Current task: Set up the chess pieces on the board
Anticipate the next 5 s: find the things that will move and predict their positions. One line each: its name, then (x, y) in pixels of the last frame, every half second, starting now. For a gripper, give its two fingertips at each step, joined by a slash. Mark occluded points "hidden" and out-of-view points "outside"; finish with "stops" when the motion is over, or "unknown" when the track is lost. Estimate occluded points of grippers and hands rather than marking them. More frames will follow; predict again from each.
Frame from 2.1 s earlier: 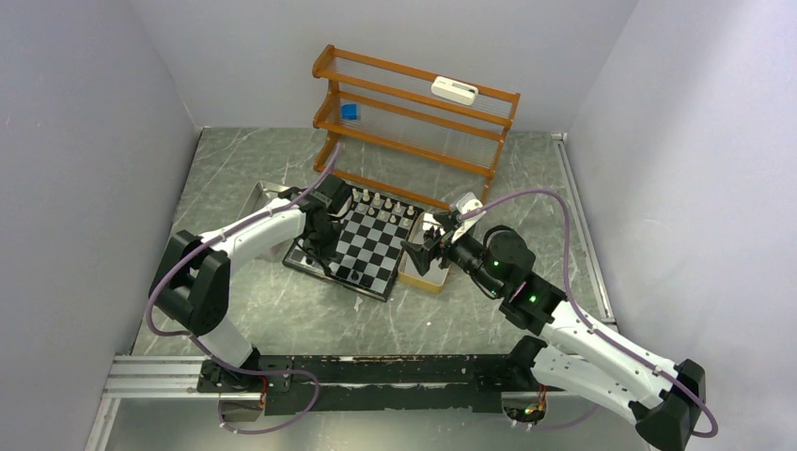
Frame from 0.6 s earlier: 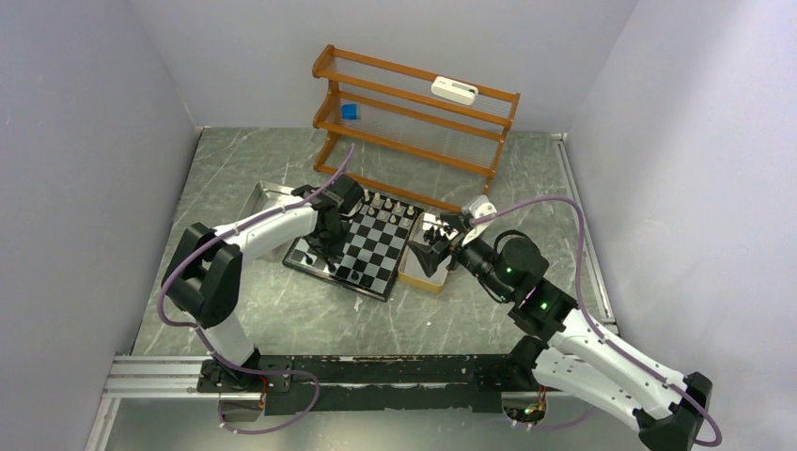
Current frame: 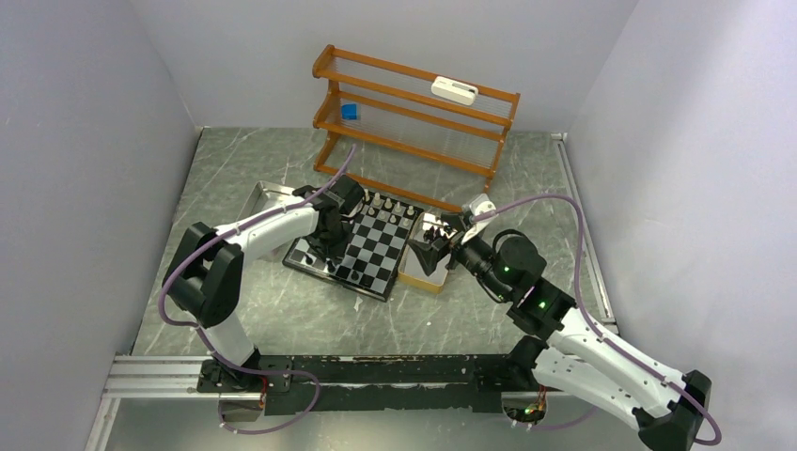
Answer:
robot's left gripper: (326, 261)/(337, 264) (328, 227)/(345, 231) (295, 224)/(331, 236) (266, 224)/(305, 234) (261, 223)/(300, 231) (261, 223)/(301, 232) (261, 223)/(301, 232) (261, 223)/(300, 232) (259, 223)/(299, 231) (255, 222)/(296, 230) (252, 222)/(293, 229)
robot's right gripper: (409, 238)/(441, 214) (408, 227)/(443, 217) (425, 230)/(443, 228) (426, 231)/(437, 230) (420, 225)/(428, 224) (422, 227)/(430, 226) (425, 227)/(431, 226) (426, 230)/(429, 229) (426, 220)/(430, 220) (405, 223)/(408, 222) (376, 261)/(379, 259)

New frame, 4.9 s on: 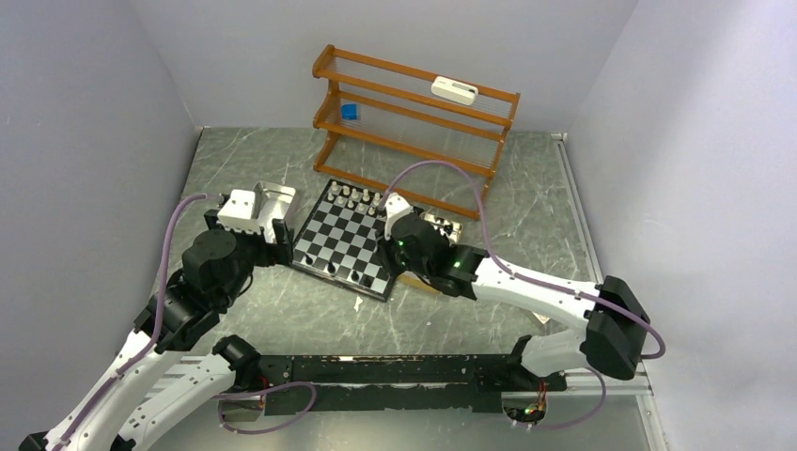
robot's right gripper: (377, 255)/(380, 253) (384, 282)/(387, 280) (378, 285)/(381, 283) (376, 283)/(379, 282) (375, 282)/(378, 280) (374, 283)/(380, 279) (369, 278)/(377, 273) (391, 243)/(400, 239) (432, 229)/(441, 227) (435, 241)/(443, 239) (435, 246)/(442, 243)

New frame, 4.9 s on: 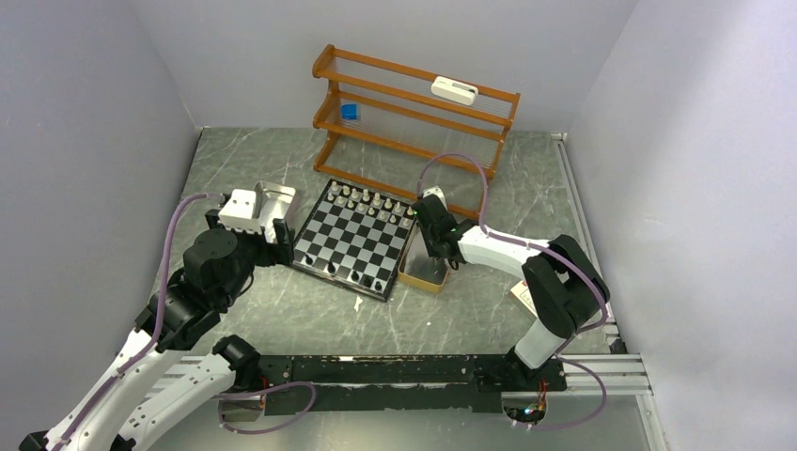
robot's right gripper: (435, 245)/(442, 243) (436, 246)/(442, 244) (438, 246)/(441, 245) (439, 241)/(441, 240) (433, 234)/(435, 233) (389, 245)/(392, 244) (379, 264)/(382, 263) stops

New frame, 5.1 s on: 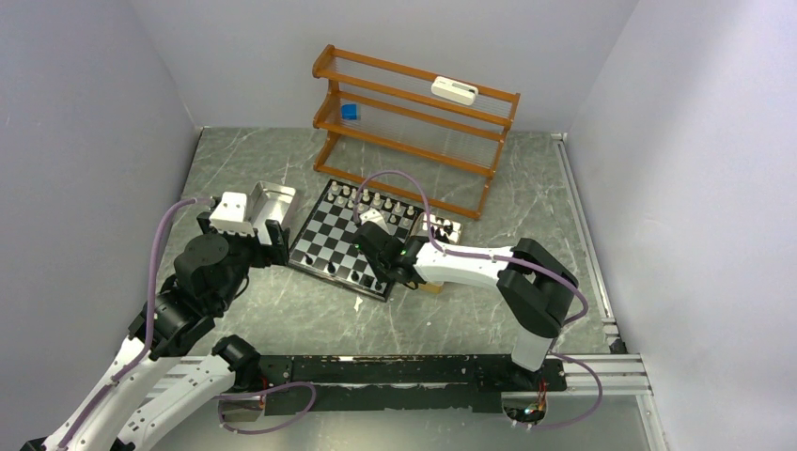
robot's left gripper: (246, 222)/(288, 228) (246, 222)/(288, 228) (254, 225)/(295, 231) (273, 234)/(311, 245) stops
robot's right gripper: (380, 270)/(386, 267) (379, 268)/(385, 264) (386, 241)/(393, 238) (434, 224)/(442, 222) (436, 229)/(443, 228) (435, 232)/(441, 231) (434, 234)/(440, 232) (435, 235)/(440, 233) (436, 235)/(439, 234) (438, 232)/(440, 231) (424, 226)/(427, 225)

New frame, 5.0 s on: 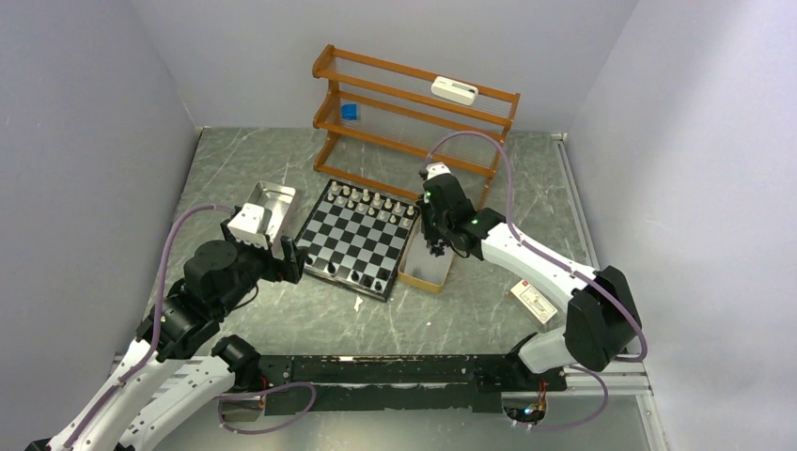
robot's right gripper: (424, 226)/(426, 225) (382, 249)/(385, 248) (371, 262)/(373, 261) (373, 265)/(376, 263) (369, 264)/(372, 263) (369, 265)/(372, 264) (369, 266)/(372, 264) (368, 267)/(373, 263) (368, 267)/(375, 263) (373, 243)/(383, 239) (428, 223)/(438, 221)

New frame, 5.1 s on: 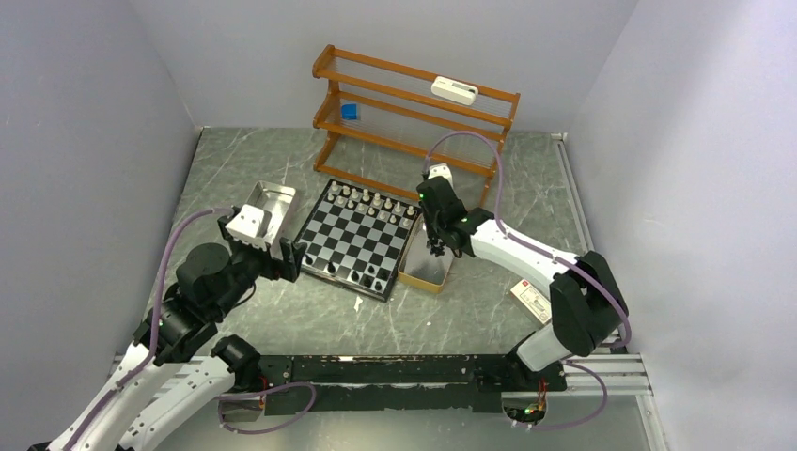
robot's left gripper: (268, 228)/(306, 243) (264, 228)/(302, 241) (264, 228)/(302, 242) (264, 228)/(302, 242) (264, 228)/(302, 242) (264, 228)/(302, 242) (264, 228)/(302, 242) (263, 228)/(302, 242) (260, 228)/(300, 241) (247, 227)/(288, 238) (246, 227)/(288, 238)
robot's right gripper: (433, 224)/(442, 221) (439, 227)/(446, 225) (441, 227)/(447, 226) (442, 231)/(448, 230) (443, 232)/(448, 231) (444, 232)/(447, 231) (445, 230)/(447, 229) (434, 219)/(436, 218) (386, 234)/(388, 233) (361, 253)/(364, 251) (356, 259)/(359, 258)

